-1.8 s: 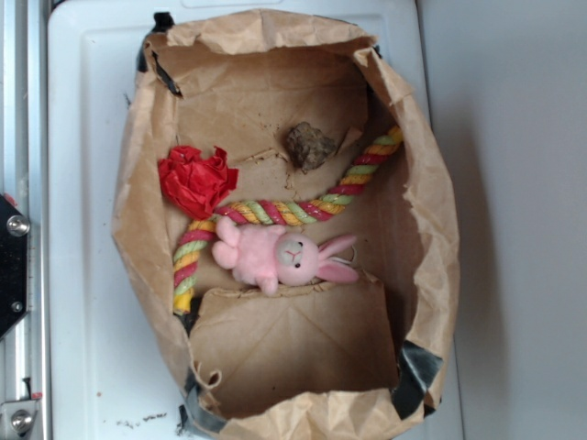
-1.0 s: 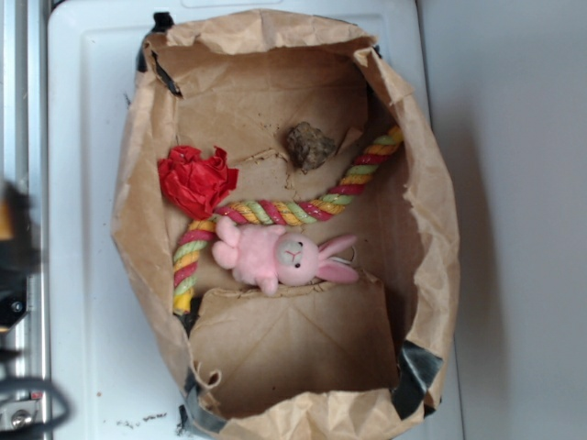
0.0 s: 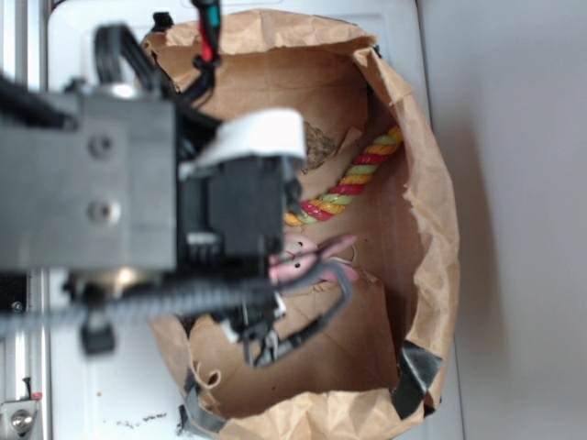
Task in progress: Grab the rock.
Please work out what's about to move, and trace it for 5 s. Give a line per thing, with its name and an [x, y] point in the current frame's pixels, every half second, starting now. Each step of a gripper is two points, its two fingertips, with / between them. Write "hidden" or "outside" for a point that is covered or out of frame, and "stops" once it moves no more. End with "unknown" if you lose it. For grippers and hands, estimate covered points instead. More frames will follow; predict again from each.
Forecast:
black robot gripper: [211, 197]/[223, 289] [213, 182]/[229, 267] [215, 166]/[235, 246] [222, 154]/[249, 226] [252, 154]/[292, 211] [271, 160]/[319, 209] [279, 151]/[329, 193] [284, 140]/[336, 176] [284, 145]/[338, 173] [283, 148]/[340, 170] [286, 144]/[345, 165]

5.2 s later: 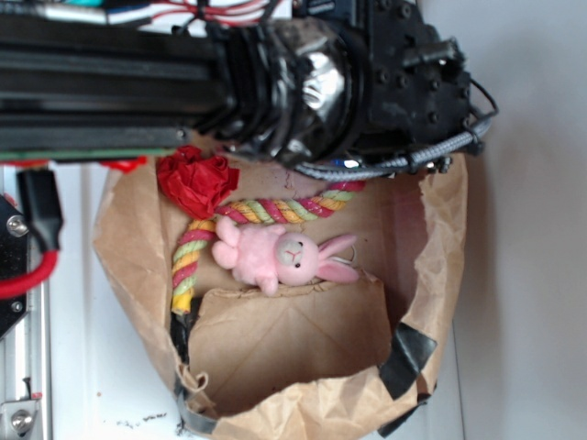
brown rock: hidden hidden [309, 147] [309, 147] [309, 147] [309, 147] [309, 147] hidden hidden hidden [290, 175]
black robot gripper: [288, 142]/[348, 162] [286, 146]/[345, 164] [274, 168]/[330, 172] [282, 161]/[339, 163] [283, 155]/[342, 157] [283, 152]/[342, 155] [285, 147]/[339, 160] [289, 134]/[331, 172] [292, 131]/[327, 172] [296, 136]/[324, 168] [282, 152]/[314, 182]

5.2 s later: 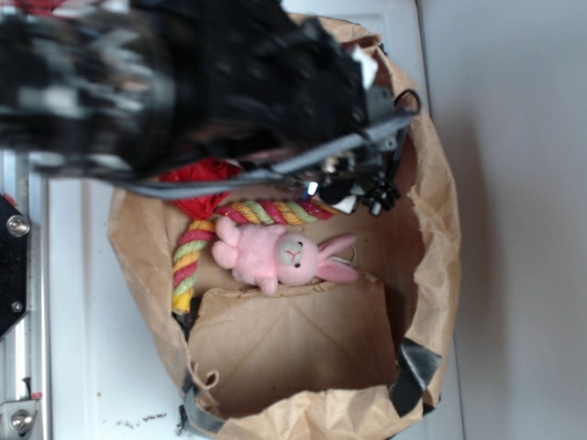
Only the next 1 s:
brown rock: [290, 175] [245, 190] hidden
black robot gripper: [275, 160]/[309, 189] [230, 173]/[266, 211] [215, 215]/[250, 258]

